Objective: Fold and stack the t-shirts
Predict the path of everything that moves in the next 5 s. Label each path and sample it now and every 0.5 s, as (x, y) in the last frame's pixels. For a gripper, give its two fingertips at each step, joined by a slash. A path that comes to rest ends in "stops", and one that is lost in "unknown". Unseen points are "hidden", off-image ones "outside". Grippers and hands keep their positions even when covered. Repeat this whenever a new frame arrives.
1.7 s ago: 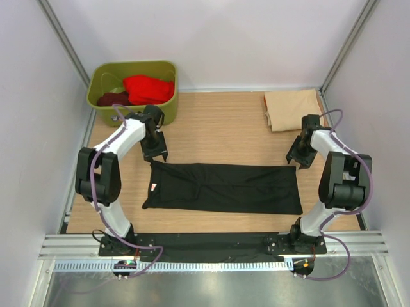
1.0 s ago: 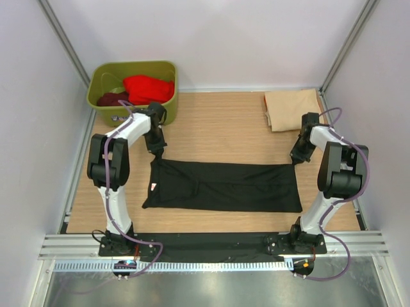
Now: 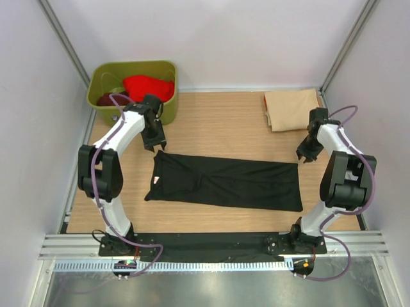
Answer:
robot's left gripper: (155, 151)/(163, 149) (162, 152)/(169, 150) (160, 154)/(167, 151) (169, 153)/(172, 152) (162, 155)/(168, 152) (154, 163)/(161, 157) (158, 158)/(163, 154) (162, 154)/(162, 154) (163, 153)/(163, 153) (160, 153)/(160, 153) (157, 154)/(162, 149)
robot's right gripper: (301, 160)/(304, 162) (293, 179)/(296, 182) (299, 183)/(299, 183) (297, 182)/(300, 183) (278, 158)/(284, 162) (211, 143)/(218, 144) (184, 151)/(191, 150) (177, 154)/(183, 153) (174, 155)/(175, 154) (178, 151)/(178, 151) (183, 145)/(183, 145)

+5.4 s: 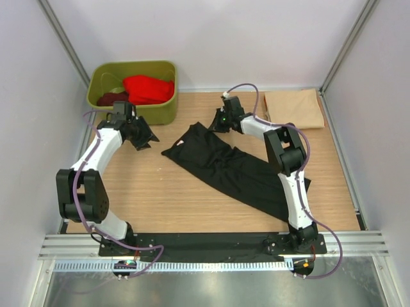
black t-shirt: (238, 173) (241, 160) (243, 152) stops
robot's left gripper: (151, 145)/(158, 140) (154, 149)/(161, 144) (163, 150)/(170, 145) (164, 138)/(171, 132) (166, 145)/(173, 139) (168, 146)/(175, 140) stops
robot's right gripper: (210, 130)/(210, 130) (226, 113)/(226, 113) (234, 99)/(239, 102) (249, 111)/(257, 113) (255, 181)/(262, 180) (257, 197)/(265, 195) (257, 203)/(264, 202) (258, 205)/(264, 204) (261, 205)/(261, 205) (258, 198)/(265, 197) (262, 210)/(268, 208)

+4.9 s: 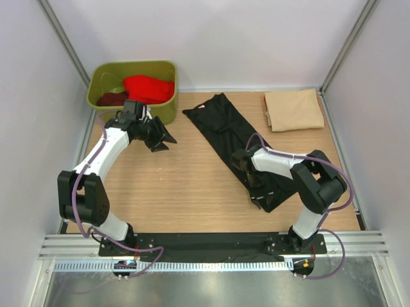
robot's left gripper: (169, 147)/(175, 142) (169, 147)/(176, 142) (169, 148)/(176, 142) (193, 167)/(200, 162) (236, 196)/(245, 190) (241, 207)/(250, 200) (241, 210)/(251, 204) (242, 213)/(251, 207) (247, 216)/(255, 211) (251, 216)/(259, 211) (253, 214)/(253, 214)
robot's right gripper: (261, 208)/(267, 206) (264, 210)/(264, 210) (257, 211)/(257, 211) (238, 197)/(248, 197) (283, 169)/(290, 174) (288, 184)/(294, 189) (289, 194)/(294, 198) (293, 191)/(299, 196) (295, 193)/(300, 197) (295, 194)/(300, 198) (296, 194)/(298, 195)

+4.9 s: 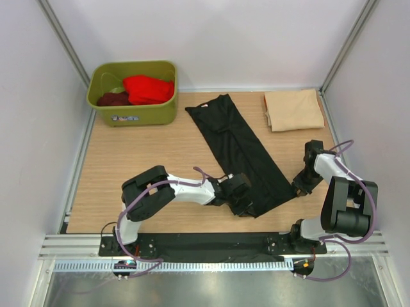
black t-shirt: (240, 155) (241, 155) (242, 156) (239, 150) (236, 143) (235, 140) (233, 137) (232, 135) (230, 133) stops
robot's left gripper: (253, 214)/(255, 213) (251, 214)/(251, 214) (255, 213)/(255, 213) (246, 201)/(246, 201) (240, 178)/(240, 178) (231, 167)/(231, 167) (222, 156)/(222, 156) (219, 150)/(219, 150) (217, 145)/(217, 145) (210, 139)/(214, 133) (213, 150)/(220, 145)
robot's right gripper: (296, 194)/(299, 196) (299, 194)/(299, 194) (301, 191)/(301, 191) (296, 172)/(296, 172) (285, 149)/(285, 149) (275, 134)/(275, 134) (265, 124)/(265, 124) (258, 121)/(258, 121) (255, 116)/(255, 116) (244, 107)/(251, 113) (254, 125)/(262, 128)

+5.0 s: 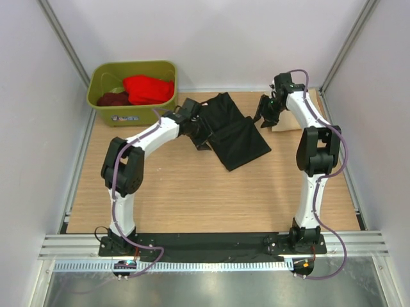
black t-shirt: (229, 131) (229, 131) (229, 131) (228, 134) (220, 157) stops
robot's left gripper: (212, 148)/(219, 143) (215, 167)/(223, 161) (224, 167)/(230, 162) (225, 170)/(225, 170) (194, 196)/(201, 193) (202, 164)/(206, 161) (199, 164)/(203, 162) (190, 178)/(198, 173) (195, 200)/(203, 195) (199, 203)/(205, 200) (201, 201)/(201, 201)
robot's right gripper: (253, 123)/(261, 127) (262, 141)/(270, 144) (265, 143)/(273, 146) (266, 143)/(273, 146) (253, 173)/(261, 176) (242, 156)/(243, 156) (240, 151)/(244, 153) (252, 169)/(260, 173) (251, 188)/(259, 191) (248, 189)/(255, 193) (251, 193)/(251, 193)

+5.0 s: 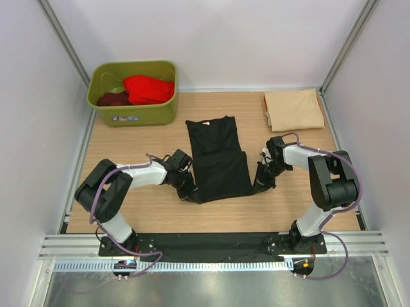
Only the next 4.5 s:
black t-shirt: (219, 160) (218, 161) (219, 156) (219, 151) (218, 148) (214, 136) (211, 130) (211, 132) (211, 133) (224, 154)
robot's left gripper: (201, 201)/(201, 201) (200, 199)/(200, 199) (201, 189)/(201, 189) (197, 159)/(197, 159) (193, 141)/(193, 141) (188, 126)/(188, 126) (187, 122)/(188, 121) (178, 113)/(182, 110) (178, 132)/(182, 129) (179, 170)/(184, 167)
robot's right gripper: (251, 193)/(251, 193) (255, 192)/(255, 192) (259, 182)/(259, 182) (254, 149)/(254, 149) (243, 126)/(243, 126) (230, 110)/(230, 110) (219, 100)/(222, 103) (227, 111)/(235, 116) (233, 135)/(237, 138) (242, 172)/(243, 173)

